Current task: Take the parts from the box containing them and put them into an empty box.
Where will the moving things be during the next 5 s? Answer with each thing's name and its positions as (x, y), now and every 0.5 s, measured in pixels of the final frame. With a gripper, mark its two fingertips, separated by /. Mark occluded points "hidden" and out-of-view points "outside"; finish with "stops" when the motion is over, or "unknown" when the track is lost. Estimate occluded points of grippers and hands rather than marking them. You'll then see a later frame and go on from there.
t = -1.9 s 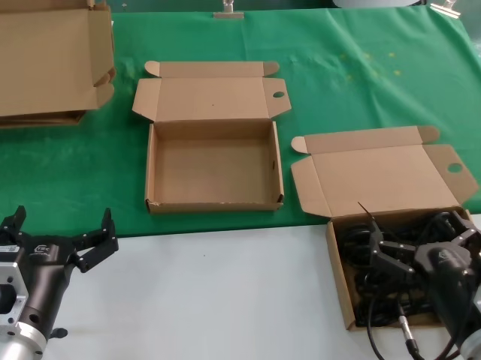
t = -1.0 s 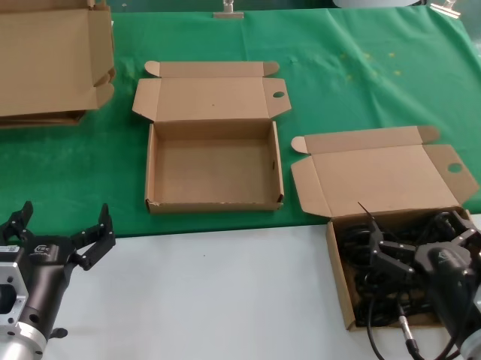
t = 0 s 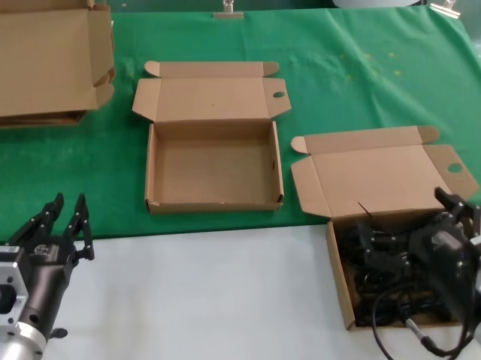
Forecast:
bundled black power cable: (407, 256) (407, 256) (407, 256) (407, 256) (407, 256) (407, 256) (407, 255) (407, 253) (407, 251) (403, 236) (376, 204)
robot's right gripper: (367, 217)/(441, 187) (357, 221)/(406, 151) (372, 245)/(377, 157) (396, 257)/(372, 173) (429, 255)/(393, 183) (438, 255)/(402, 188) (430, 262)/(398, 201) (423, 260)/(401, 217) (415, 258)/(405, 240) (411, 240)/(405, 227) (389, 202)/(385, 187)

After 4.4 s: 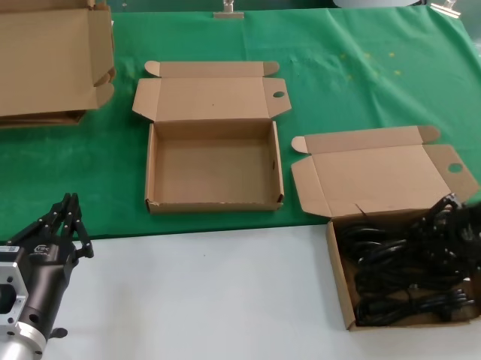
bundled black power cable: (406, 242) (392, 211) (315, 179) (246, 161) (192, 168) (198, 162) (204, 163) stops
robot's right gripper: (411, 246)/(405, 233) (399, 209)/(394, 194) (331, 178)/(328, 164) (241, 160)/(239, 146) (197, 171)/(194, 158) (203, 167)/(201, 153) (202, 165)/(199, 145) (199, 144)/(199, 98) (236, 119)/(253, 46) (275, 113)/(308, 32) (269, 127)/(314, 53)

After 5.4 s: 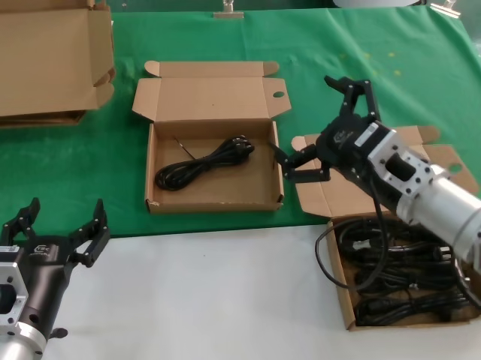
robot's left gripper: (54, 215)/(102, 216) (48, 216)/(107, 219) (38, 220)/(114, 223) stops
robot's right gripper: (273, 140)/(330, 78) (292, 158)/(359, 111) (325, 182)/(397, 153) (366, 214)/(442, 201) (373, 219)/(450, 209) stops

